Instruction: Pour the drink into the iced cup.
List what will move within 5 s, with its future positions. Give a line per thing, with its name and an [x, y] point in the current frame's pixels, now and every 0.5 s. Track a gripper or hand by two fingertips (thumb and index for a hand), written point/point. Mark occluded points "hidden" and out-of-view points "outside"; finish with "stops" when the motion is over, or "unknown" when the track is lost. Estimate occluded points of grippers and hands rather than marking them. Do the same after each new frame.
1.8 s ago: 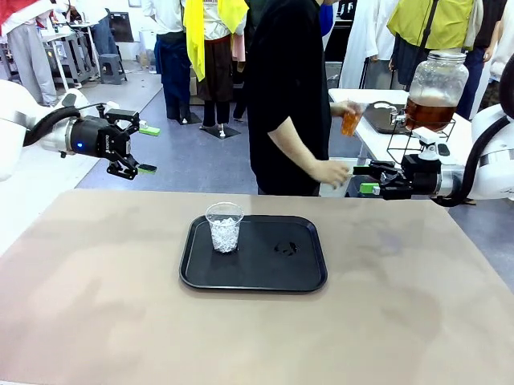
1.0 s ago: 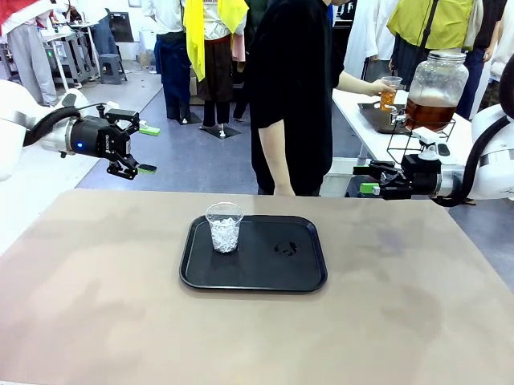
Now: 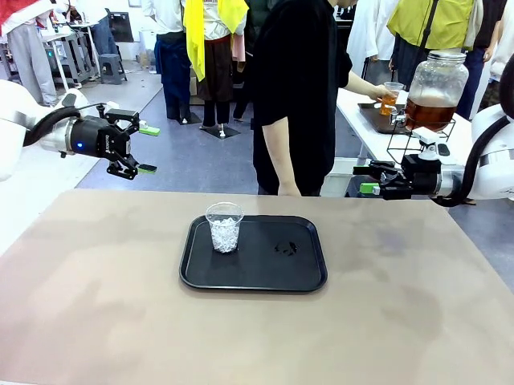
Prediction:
hand on the left: [302, 204]/[296, 213] [300, 204]/[294, 213] [297, 205]/[292, 213] [289, 203]/[283, 212] [269, 201]/[263, 209] [232, 197]/[226, 205] [223, 188]/[218, 200] [210, 162]/[216, 180] [213, 168]/[218, 188] [216, 173]/[220, 196] [218, 178]/[222, 202]
hand on the right: [394, 95]/[394, 90] outside outside outside outside [313, 188]/[318, 192] [304, 194]/[310, 197] stops

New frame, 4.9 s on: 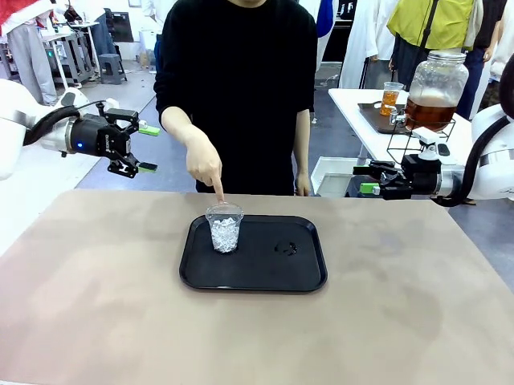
hand on the left: [218, 178]/[222, 202] [222, 177]/[223, 202] [224, 175]/[225, 202] [225, 175]/[223, 201] [226, 175]/[222, 201] [230, 176]/[226, 201] [229, 177]/[225, 202] [229, 177]/[225, 203] [230, 178]/[226, 203] [231, 179]/[227, 204] [228, 174]/[224, 198]
hand on the right: [300, 194]/[306, 197] [309, 195]/[315, 198] [313, 195]/[319, 198] stops
robot's left gripper: [158, 135]/[156, 168] [156, 142]/[159, 162] [157, 145]/[159, 163] [157, 152]/[161, 163] [166, 182]/[168, 175] [173, 192]/[174, 181] [173, 192]/[174, 181] [173, 210]/[175, 187] [187, 227]/[191, 203] [190, 230]/[194, 207] [192, 228]/[194, 207]

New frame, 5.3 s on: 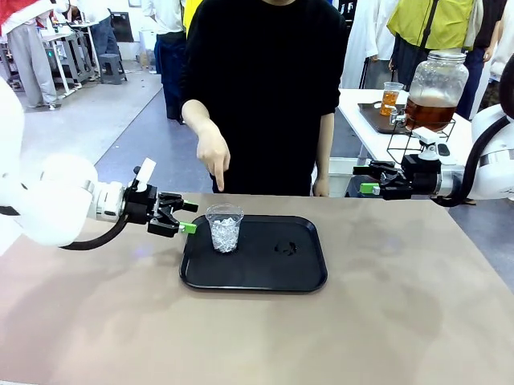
clear plastic cup with ice: [225, 228] [225, 228] [225, 228] [225, 228] [225, 228] [227, 229] [229, 229] [231, 228] [235, 210] [239, 180] [243, 151]
hand on the left: [226, 169]/[221, 191] [220, 178]/[215, 195] [215, 187]/[209, 198] [211, 191]/[206, 200] [211, 191]/[206, 200] [211, 191]/[206, 200] [211, 191]/[205, 200] [209, 192]/[203, 200] [211, 191]/[205, 199] [215, 191]/[209, 198] [219, 190]/[214, 197]
robot's left gripper: [195, 230]/[198, 209] [201, 236]/[204, 215] [206, 235]/[210, 215] [210, 236]/[214, 215] [217, 235]/[221, 215] [224, 237]/[227, 218] [231, 238]/[234, 220] [235, 237]/[237, 222] [238, 231]/[239, 218] [243, 192]/[242, 180] [250, 158]/[247, 147]

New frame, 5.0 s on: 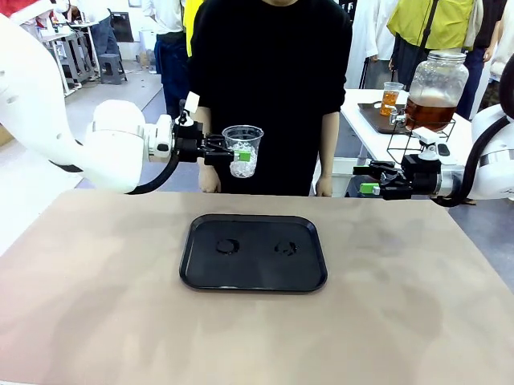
hand on the left: [219, 190]/[214, 197] [238, 164]/[235, 173] [256, 139]/[256, 150] [275, 105]/[267, 116] [271, 117]/[254, 127] [267, 128]/[241, 138] [266, 133]/[236, 144] stops
robot's left gripper: [250, 158]/[247, 147] [249, 162]/[247, 152] [249, 162]/[247, 152] [249, 162]/[247, 152] [249, 162]/[247, 152] [249, 162]/[247, 152] [249, 162]/[247, 152] [249, 162]/[247, 152] [244, 164]/[241, 150] [217, 176]/[215, 163] [182, 201]/[186, 184]

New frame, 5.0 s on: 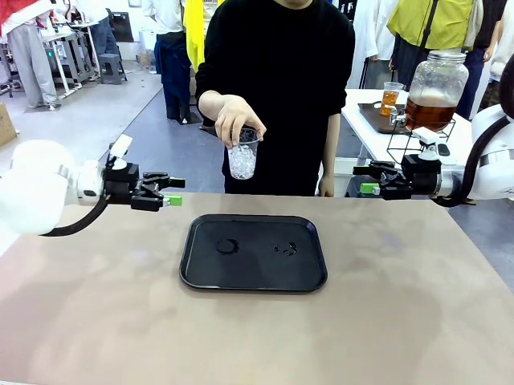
clear plastic cup with ice: [242, 153] [241, 155] [260, 155] [303, 151] [343, 144] [369, 138] [382, 138] stops
hand on the left: [263, 131]/[236, 143] [263, 132]/[236, 145] [277, 132]/[261, 146] [316, 130]/[313, 143] [362, 125]/[358, 138] [392, 111]/[389, 127] [398, 102]/[401, 107] [397, 106]/[402, 104] [406, 107]/[410, 106] stops
hand on the right: [321, 194]/[328, 199] [321, 194]/[328, 199] [316, 190]/[322, 194] [311, 171]/[319, 173] [329, 148]/[338, 146] [363, 136]/[373, 131] [377, 136]/[388, 129] stops

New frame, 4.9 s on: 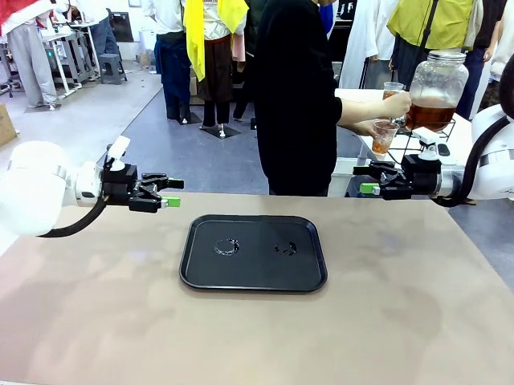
clear plastic cup with ice: [384, 137] [383, 136] [383, 136] [383, 136] [382, 135] [382, 135] [377, 135] [374, 126] [386, 105] [390, 113] [390, 115]
hand on the left: [406, 107]/[410, 106] [406, 107]/[409, 106] [406, 107]/[409, 106] [403, 107]/[406, 105] [400, 106]/[404, 105] [397, 106]/[401, 105] [396, 104]/[400, 100] [380, 119]/[383, 114] [341, 161]/[340, 166] [314, 192]/[309, 197] [311, 195]/[306, 202]
hand on the right: [377, 136]/[389, 129] [377, 136]/[388, 128] [377, 136]/[388, 128] [376, 135]/[388, 128] [376, 134]/[387, 128] [376, 134]/[387, 128] [371, 133]/[381, 127] [372, 124]/[380, 119] [389, 104]/[393, 98] [393, 110]/[399, 104] [395, 112]/[400, 106]

